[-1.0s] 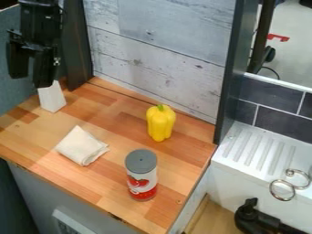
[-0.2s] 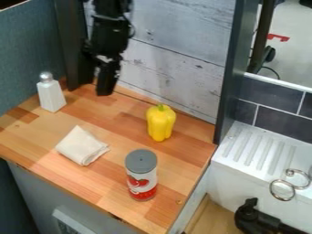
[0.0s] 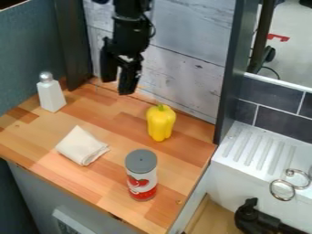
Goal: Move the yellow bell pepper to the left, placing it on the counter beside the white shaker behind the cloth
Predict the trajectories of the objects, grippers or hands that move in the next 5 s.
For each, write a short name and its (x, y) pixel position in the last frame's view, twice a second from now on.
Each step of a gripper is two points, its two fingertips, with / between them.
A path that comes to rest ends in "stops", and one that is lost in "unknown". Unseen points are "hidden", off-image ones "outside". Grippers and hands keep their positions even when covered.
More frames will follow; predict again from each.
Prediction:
yellow bell pepper: (161, 123) (161, 123) (161, 123) (161, 123) (161, 123) (161, 123) (147, 119) (114, 105) (82, 95) (85, 103) (88, 105)
black robot gripper: (109, 81)/(125, 93) (133, 85)/(151, 98) (145, 93)/(165, 106) (146, 98)/(166, 111) (148, 102)/(165, 112) (153, 108)/(162, 113) (139, 105)/(146, 109) (104, 90)/(110, 93) (72, 82)/(78, 85) (75, 90)/(81, 93) (76, 90)/(84, 94)

